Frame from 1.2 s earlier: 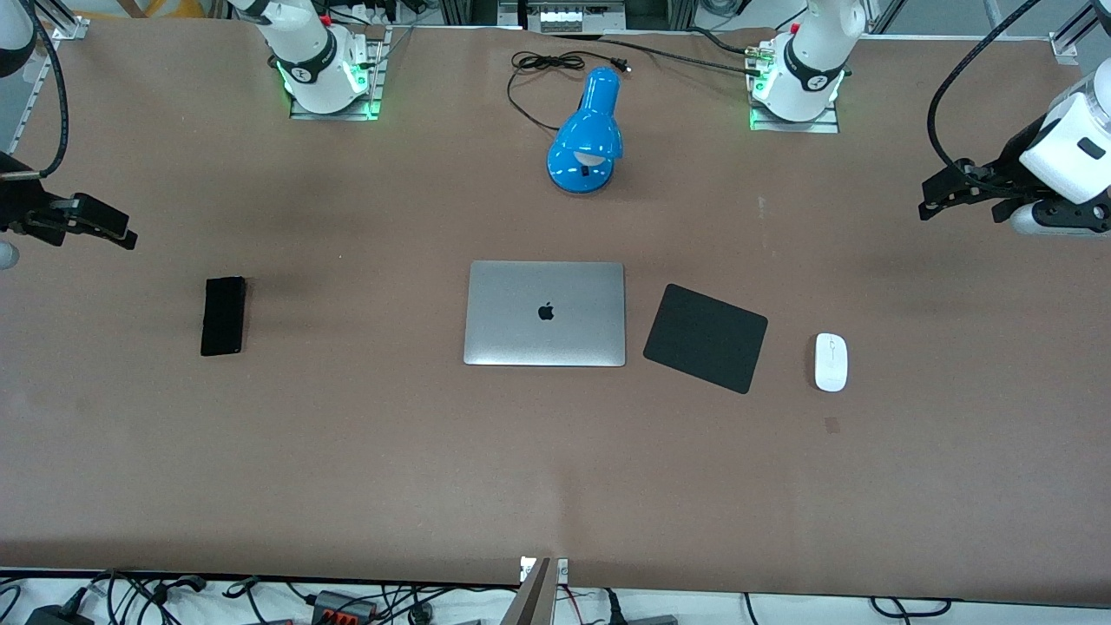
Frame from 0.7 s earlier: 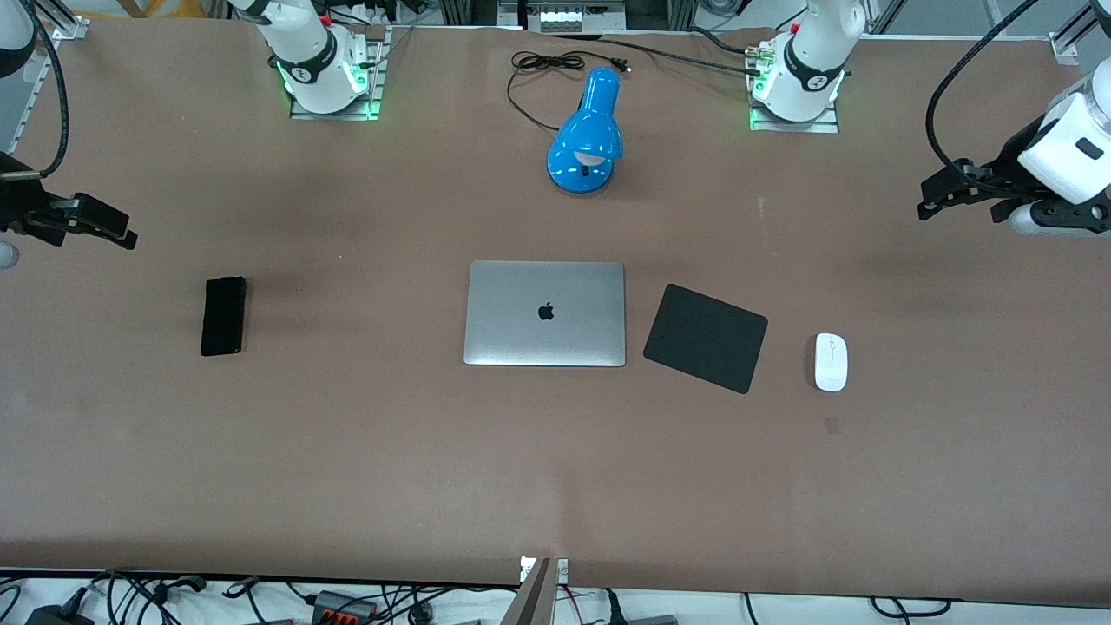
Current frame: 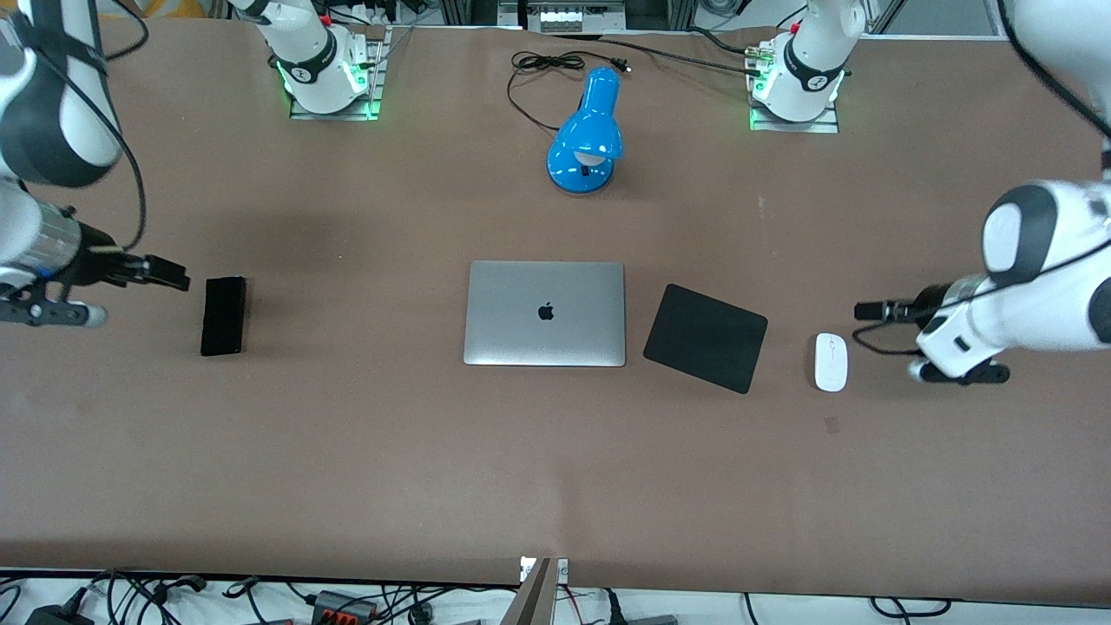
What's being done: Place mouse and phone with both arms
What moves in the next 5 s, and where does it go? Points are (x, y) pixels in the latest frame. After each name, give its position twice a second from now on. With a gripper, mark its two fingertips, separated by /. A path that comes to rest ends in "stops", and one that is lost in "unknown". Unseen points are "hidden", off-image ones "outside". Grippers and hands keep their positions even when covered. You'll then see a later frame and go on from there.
black phone: (224, 316) (224, 316) (224, 316) (224, 316) (224, 316) (224, 316) (224, 316) (225, 314) (226, 313) (276, 318) (336, 324)
white computer mouse: (831, 361) (831, 361) (831, 361) (830, 360) (817, 354) (804, 347) (742, 328) (713, 334) stops
robot's left gripper: (858, 311)/(909, 312) (827, 359)/(873, 360) (803, 361)/(848, 366) (809, 360)/(854, 365) (807, 360)/(848, 365) (795, 353)/(825, 357) (719, 326)/(749, 326) (698, 336)/(727, 336) (701, 334)/(746, 332) (848, 309)/(906, 299) (909, 244)/(975, 231)
robot's right gripper: (126, 280)/(182, 284) (181, 313)/(228, 318) (186, 317)/(228, 317) (197, 319)/(238, 316) (203, 319)/(244, 314) (203, 319)/(244, 313) (203, 319)/(244, 313) (207, 319)/(242, 313) (207, 319)/(242, 313) (223, 325)/(257, 318) (311, 331)/(347, 330)

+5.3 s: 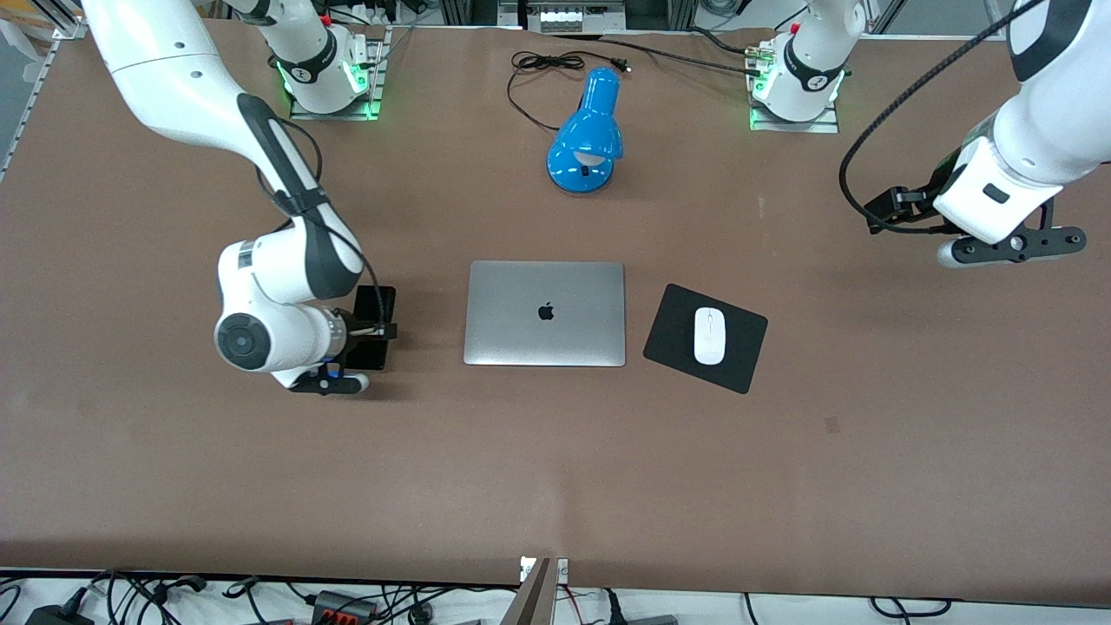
black phone: (370, 328) (411, 321) (429, 314) stops
robot's left gripper: (873, 227)/(941, 220) (896, 222)/(963, 217) (906, 217)/(973, 214) (905, 213)/(973, 216) (909, 218)/(975, 222) (905, 219)/(971, 224) stops
robot's right gripper: (350, 328)/(386, 329) (393, 322)/(429, 319) (413, 313)/(448, 312) (405, 315)/(447, 314) (334, 317)/(387, 318) (209, 315)/(266, 323) (68, 299)/(134, 303) (42, 286)/(113, 287) (77, 249)/(143, 250) (80, 238)/(146, 236) (78, 238)/(145, 237)

